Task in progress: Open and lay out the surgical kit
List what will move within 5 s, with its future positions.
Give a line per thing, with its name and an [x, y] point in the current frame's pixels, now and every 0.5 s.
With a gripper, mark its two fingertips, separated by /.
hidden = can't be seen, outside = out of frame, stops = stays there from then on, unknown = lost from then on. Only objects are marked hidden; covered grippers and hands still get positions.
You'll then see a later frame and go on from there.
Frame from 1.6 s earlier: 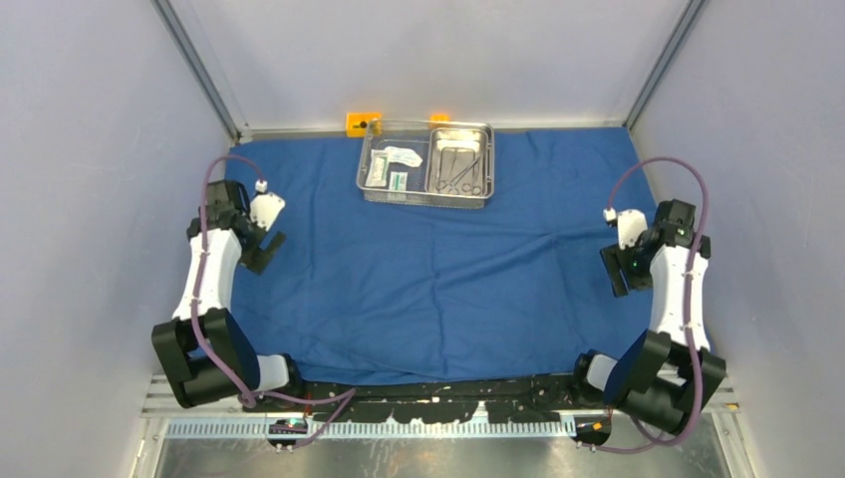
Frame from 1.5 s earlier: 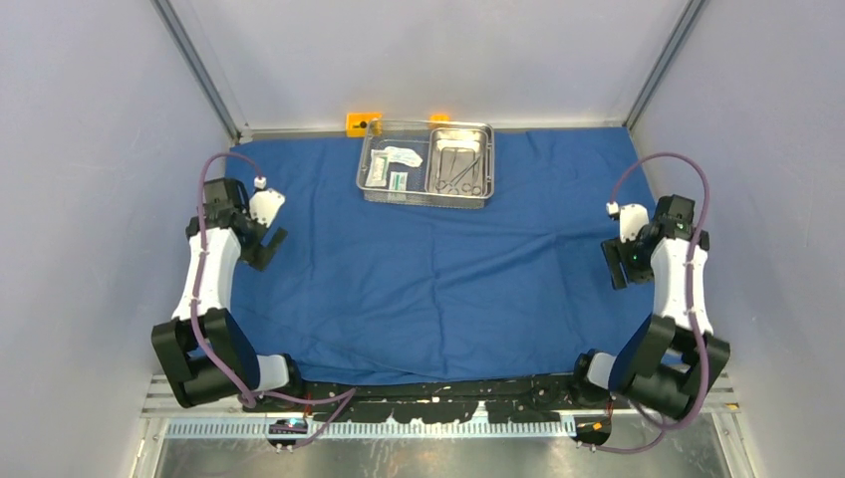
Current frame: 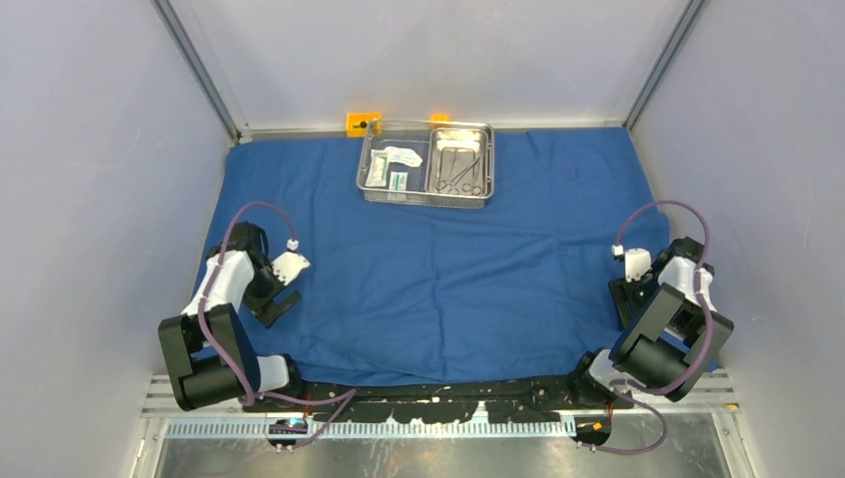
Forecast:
robot's left gripper: [245, 300]/[269, 326] [246, 347]/[257, 365] [229, 363]/[237, 375] [204, 365]/[224, 381] [244, 305]/[265, 314] [238, 338]/[250, 345] [222, 369]/[232, 375] [204, 378]/[222, 390] [204, 346]/[225, 358] [199, 367]/[219, 386] [183, 333]/[212, 357]
robot's right gripper: [621, 327]/[645, 323] [612, 286]/[636, 279] [571, 253]/[591, 240] [551, 238]/[568, 225] [548, 240]/[565, 227] [551, 241]/[568, 228] [551, 239]/[568, 226] [551, 240]/[567, 227] [550, 240]/[566, 227] [551, 240]/[567, 227] [555, 239]/[573, 226]

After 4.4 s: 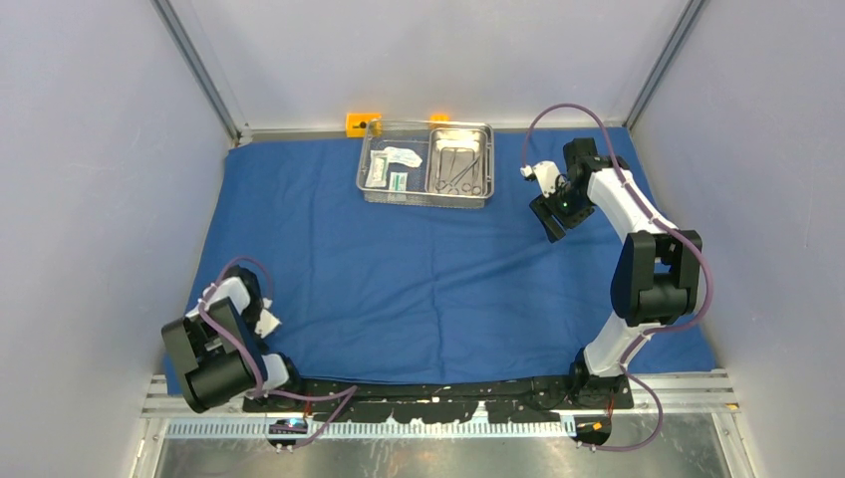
robot's left gripper: [200, 368]/[220, 385] [189, 348]/[215, 372] [217, 234]/[250, 258] [267, 217]/[297, 239] [266, 214]/[296, 236] [272, 211]/[301, 231] [286, 187]/[317, 194] [300, 194]/[311, 196] [306, 195]/[307, 195] stops
robot's right gripper: [551, 240]/[567, 227] [554, 241]/[571, 228] [579, 246]/[602, 238] [608, 294]/[630, 291] [616, 336]/[637, 330] [618, 339]/[639, 333] [619, 310]/[640, 307] stops

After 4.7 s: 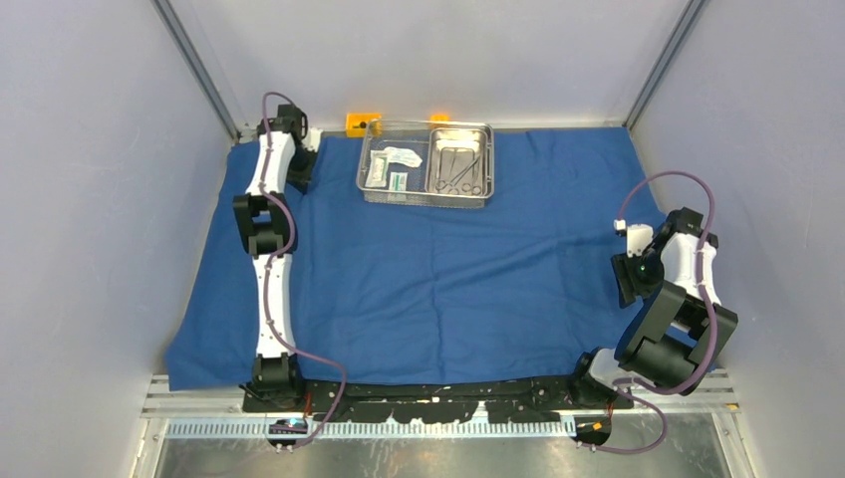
robot's left gripper: [303, 192]/[304, 192] [303, 190]/[303, 190] [302, 187]/[303, 188] [301, 182]/[302, 182] [286, 177]/[309, 184] [275, 175]/[308, 184] [278, 194]/[310, 203] [275, 190]/[307, 200] [271, 185]/[305, 194] stops
robot's right gripper: [622, 305]/[643, 302] [622, 305]/[643, 302] [623, 303]/[644, 300] [623, 302]/[644, 299] [607, 254]/[629, 253] [586, 204]/[608, 206] [589, 211]/[598, 211] [590, 208]/[594, 208] [542, 145]/[563, 147] [537, 156]/[547, 157] [544, 156]/[544, 156]

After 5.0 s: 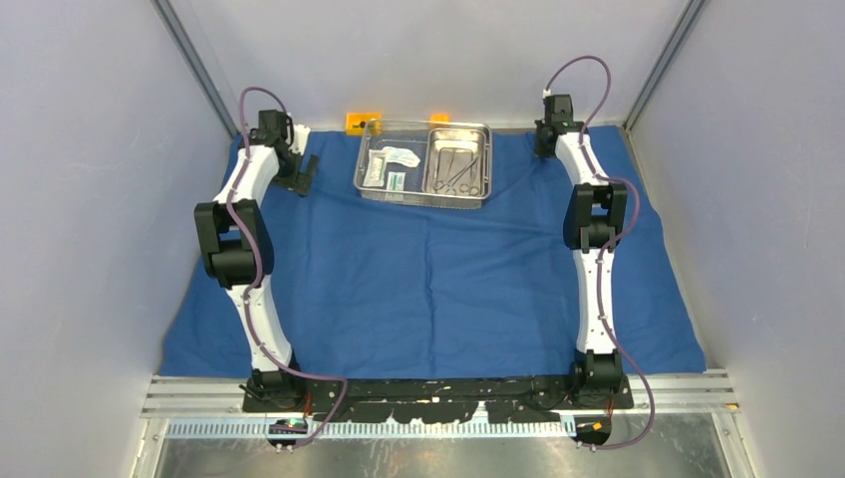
robot's left gripper: [269, 185]/[302, 194] [268, 185]/[302, 195] [269, 184]/[302, 194] [269, 184]/[302, 194] [273, 173]/[306, 181] [269, 169]/[300, 178] [247, 173]/[277, 180] [238, 181]/[261, 186] [236, 195]/[240, 195] [226, 204]/[250, 202] [240, 196]/[269, 189]
robot's right gripper: [544, 156]/[544, 156] [546, 157]/[546, 157] [549, 158]/[549, 158] [556, 159]/[564, 160] [579, 156]/[600, 161] [591, 163]/[614, 166] [607, 169]/[630, 169] [605, 168]/[628, 170] [573, 160]/[594, 164] [568, 162]/[589, 166] [564, 163]/[584, 168]

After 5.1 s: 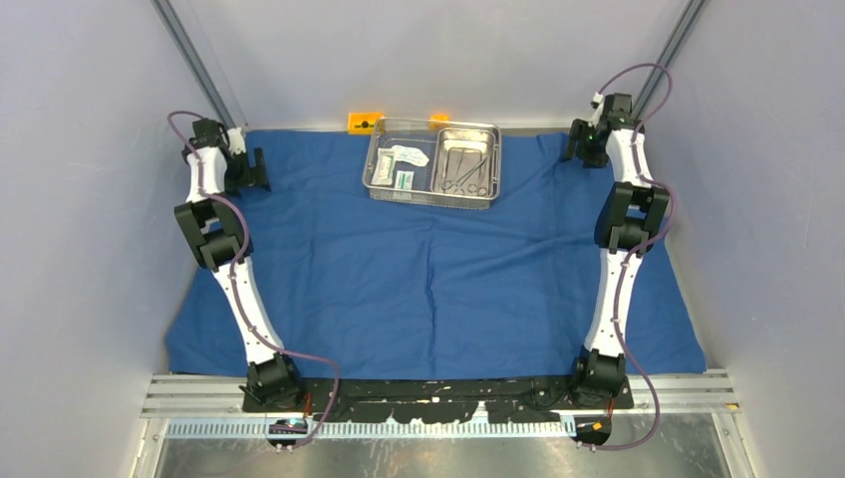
robot's left gripper: [242, 196]/[271, 189] [250, 196]/[255, 195] [253, 198]/[253, 198] [252, 200]/[253, 200] [252, 201]/[253, 201] [236, 204]/[260, 199] [222, 197]/[256, 196] [251, 260]/[279, 273] [251, 278]/[275, 291] [265, 295]/[267, 296] [256, 291]/[263, 296]
robot's right gripper: [560, 160]/[580, 165] [541, 157]/[560, 160] [556, 158]/[556, 158] [557, 155]/[557, 155] [558, 151]/[558, 151] [556, 150]/[576, 151] [587, 147]/[617, 146] [596, 268]/[624, 264] [594, 310]/[616, 303] [605, 322]/[606, 321] [613, 336]/[613, 336]

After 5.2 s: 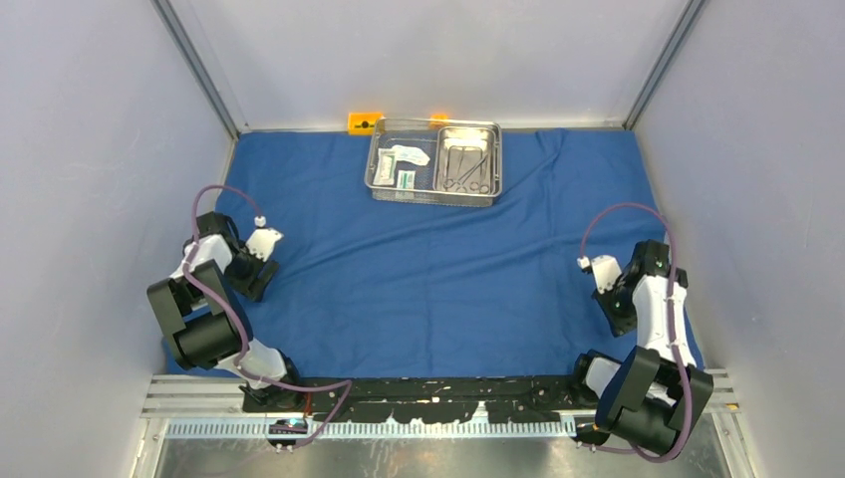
robot's left gripper: [238, 287]/[260, 299] [229, 253]/[264, 261] [227, 251]/[263, 259] [222, 250]/[258, 259] [223, 253]/[259, 262] [227, 255]/[262, 264] [241, 233]/[275, 238] [249, 225]/[282, 225] [247, 218]/[280, 217] [245, 211]/[278, 209] [245, 210]/[278, 208]
robot's right gripper: [614, 333]/[615, 333] [611, 270]/[626, 268] [621, 278]/[638, 276] [630, 289]/[643, 285] [638, 316]/[652, 311] [627, 326]/[646, 321] [609, 225]/[636, 225] [569, 178]/[592, 182] [549, 168]/[571, 172] [556, 169]/[560, 169] [559, 169]/[559, 169]

